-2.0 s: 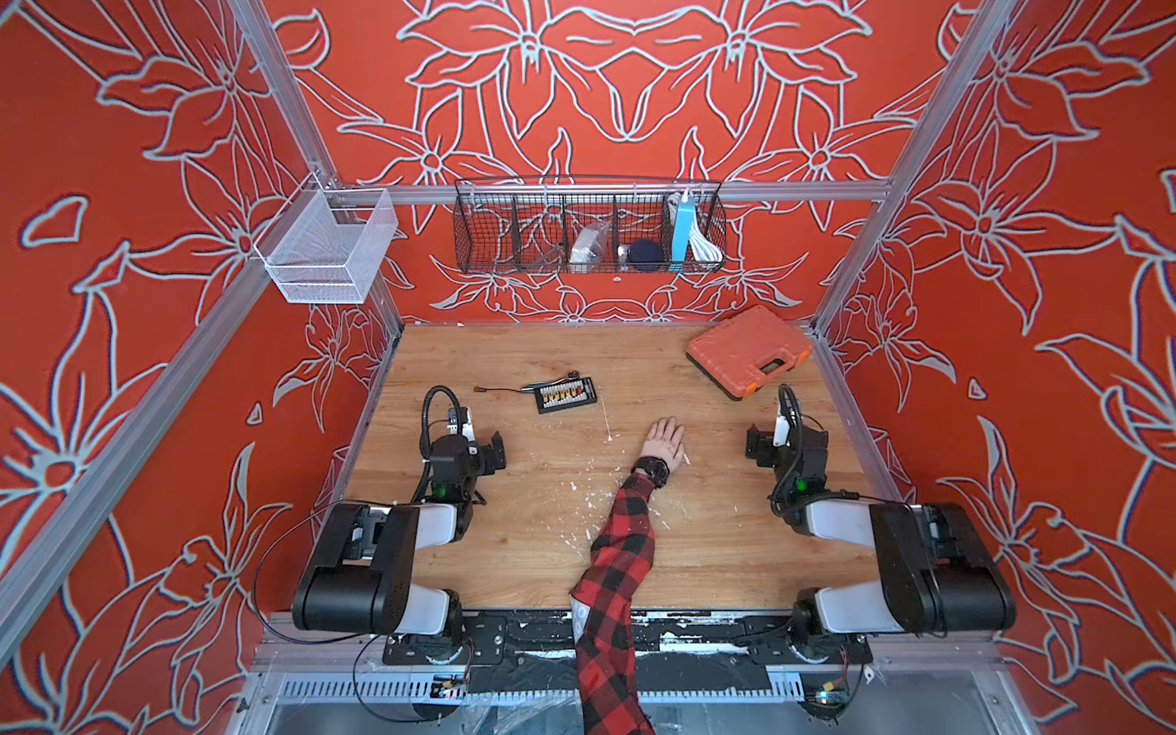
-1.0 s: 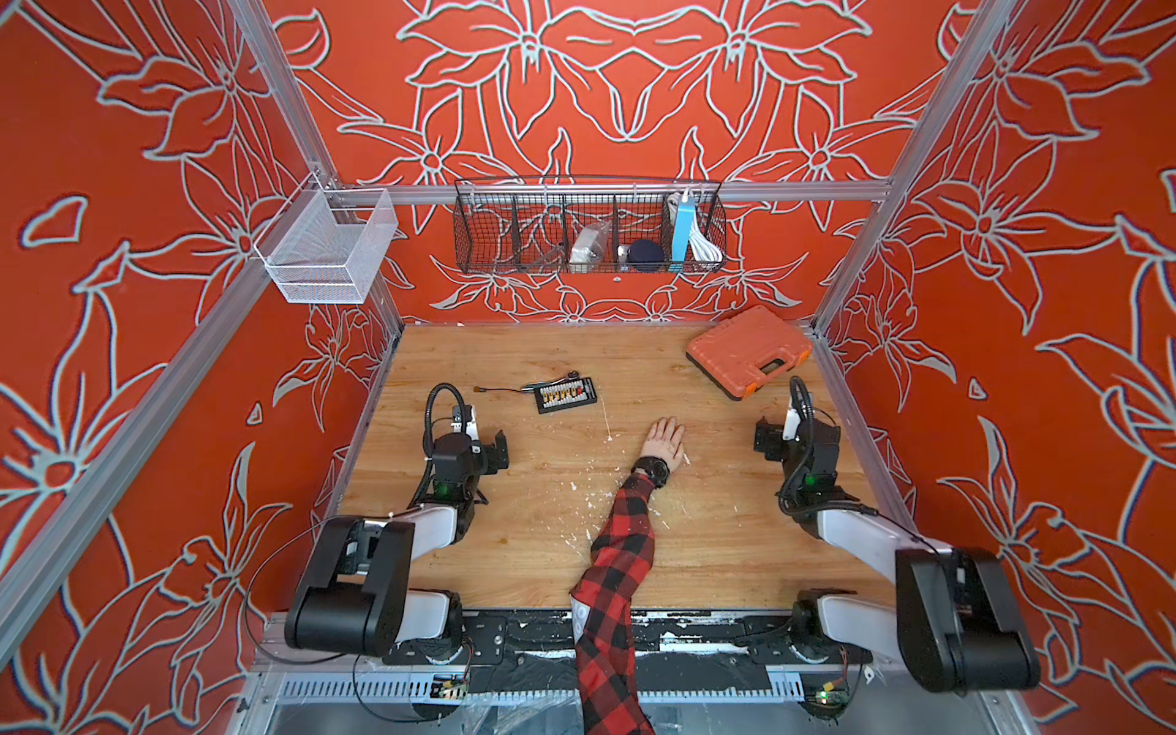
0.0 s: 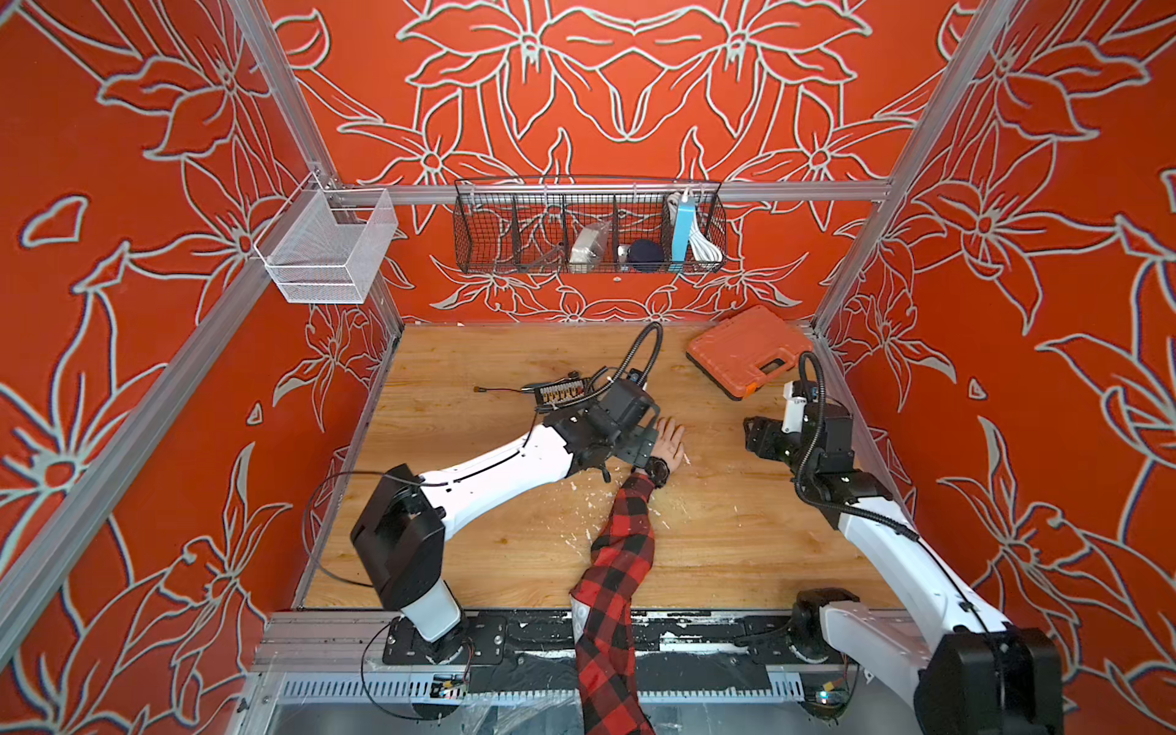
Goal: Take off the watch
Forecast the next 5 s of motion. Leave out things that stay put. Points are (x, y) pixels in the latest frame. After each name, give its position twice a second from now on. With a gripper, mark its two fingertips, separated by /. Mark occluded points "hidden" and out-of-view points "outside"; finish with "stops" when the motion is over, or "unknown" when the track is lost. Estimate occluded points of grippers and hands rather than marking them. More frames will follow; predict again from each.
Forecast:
black wristwatch: (650, 470) hidden hidden (652, 472) (658, 455) (669, 440) (675, 431) (672, 429) (673, 438) (681, 454) (674, 462)
mannequin arm in plaid sleeve: (619, 568) (619, 568) (619, 568) (619, 568) (627, 562) (637, 555) (646, 550) (652, 548) (654, 551) (658, 558) (661, 560)
robot's left gripper: (605, 418)/(646, 437) (620, 474)/(657, 495) (625, 491)/(650, 505) (628, 491)/(645, 500) (635, 478)/(651, 482) (652, 471)/(664, 470) (667, 465)/(676, 463) (669, 462)/(677, 460) (669, 465)/(677, 463) (661, 482)/(674, 476) (592, 436)/(616, 432)
robot's right gripper: (745, 420)/(779, 426) (746, 420)/(780, 426) (746, 422)/(779, 428) (742, 423)/(774, 429) (719, 420)/(745, 424) (709, 414)/(729, 419) (680, 421)/(698, 422) (661, 423)/(680, 428) (659, 427)/(681, 435) (659, 449)/(684, 454) (658, 457)/(684, 452)

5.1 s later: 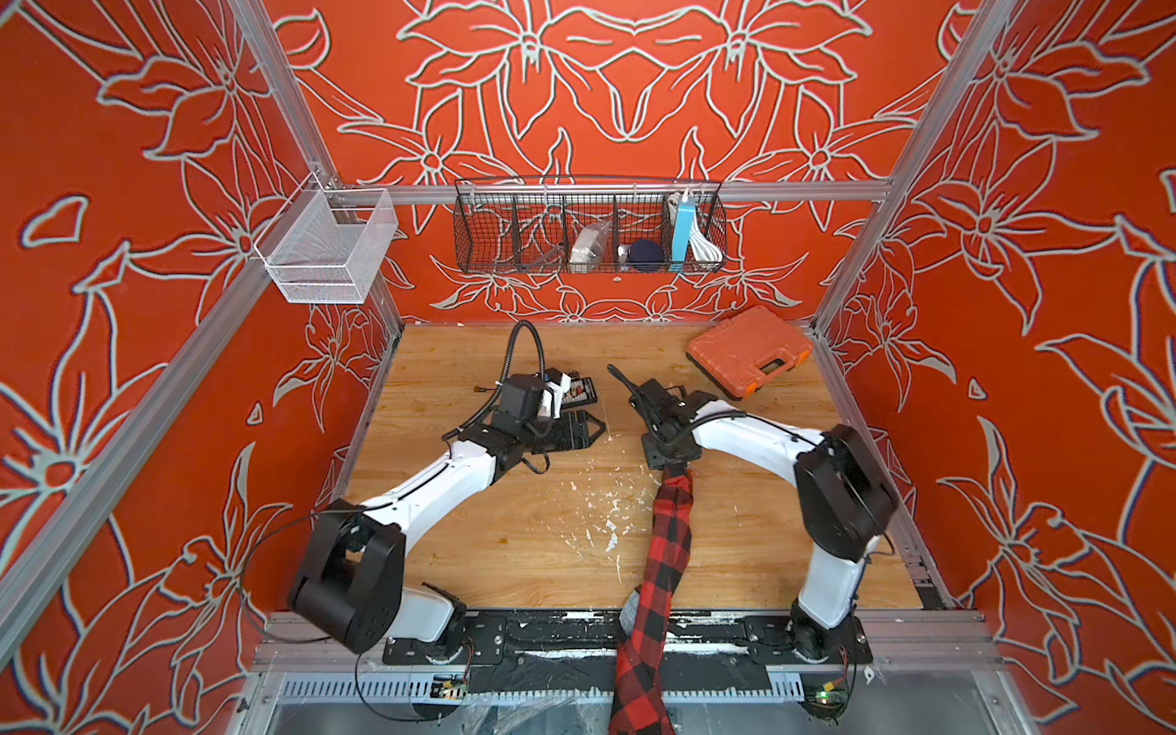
black wristwatch: (673, 463) (647, 463) (639, 465) (638, 463) (639, 461) (643, 463) stops
mannequin arm in plaid sleeve: (661, 560) (654, 560) (650, 560) (650, 560) (650, 560) (648, 560) (648, 560) (645, 562) stops
robot's left gripper: (580, 432)/(605, 429) (530, 424)/(563, 422) (528, 430)/(560, 428) (584, 443)/(614, 442) (620, 444)/(643, 435) (634, 443)/(644, 439) (647, 442)/(653, 438) (641, 444)/(646, 440) (628, 453)/(640, 447) (598, 422)/(612, 417) (546, 426)/(563, 420)
robot's right gripper: (655, 458)/(680, 452) (628, 464)/(653, 447) (613, 455)/(648, 441) (662, 448)/(695, 448) (681, 452)/(713, 456) (685, 451)/(716, 455) (685, 451)/(715, 455) (686, 452)/(716, 456) (684, 446)/(713, 448) (670, 439)/(690, 428) (645, 456)/(651, 431)

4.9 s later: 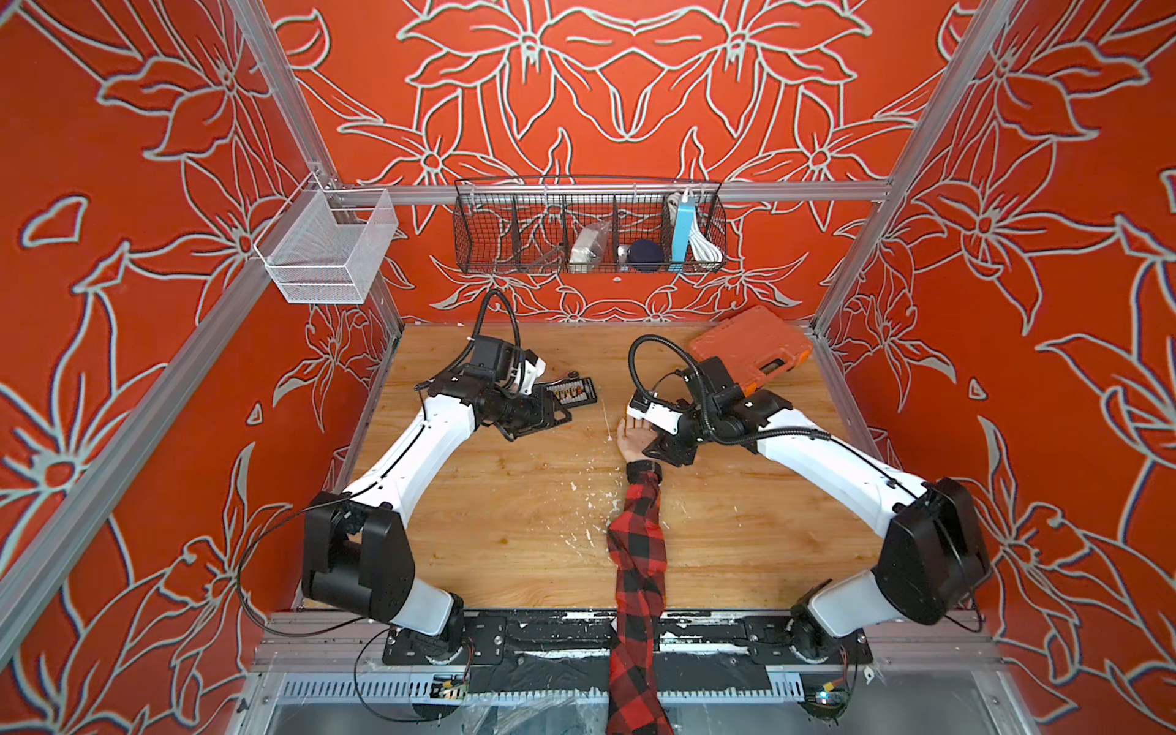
robot's left gripper: (555, 423)/(571, 418) (534, 424)/(552, 420) (532, 424)/(549, 420) (531, 425)/(549, 421) (530, 425)/(549, 420) (540, 431)/(555, 425) (572, 442)/(587, 437) (572, 439)/(588, 433) (572, 439)/(588, 433) (573, 441)/(589, 436) (610, 460)/(622, 454)
robot's right gripper: (645, 453)/(653, 429) (641, 471)/(642, 449) (639, 477)/(639, 460) stops

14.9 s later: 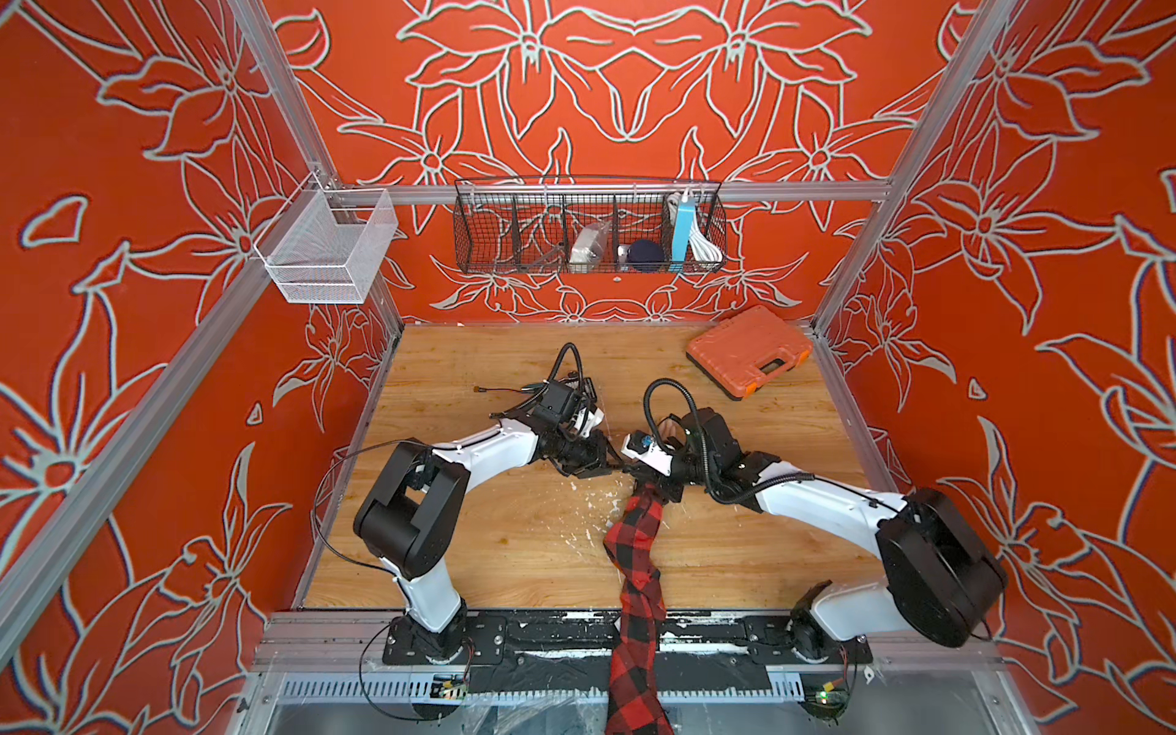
robot's left gripper: (613, 471)/(623, 467) (617, 472)/(627, 468) (605, 478)/(618, 474) (623, 478)/(633, 473) (634, 474)/(645, 469) (590, 465)/(601, 460) (587, 465)/(597, 459) (587, 465)/(597, 459) (583, 456)/(594, 451) (584, 455)/(596, 453) (612, 457)/(624, 461)
robot's right gripper: (631, 474)/(632, 468) (628, 462)/(636, 443) (656, 453)/(673, 440) (659, 480)/(677, 476) (654, 487)/(683, 477) (630, 483)/(662, 460) (659, 468)/(680, 452) (684, 475)/(687, 473) (655, 465)/(656, 465) (641, 454)/(642, 454) (647, 450)/(648, 450)

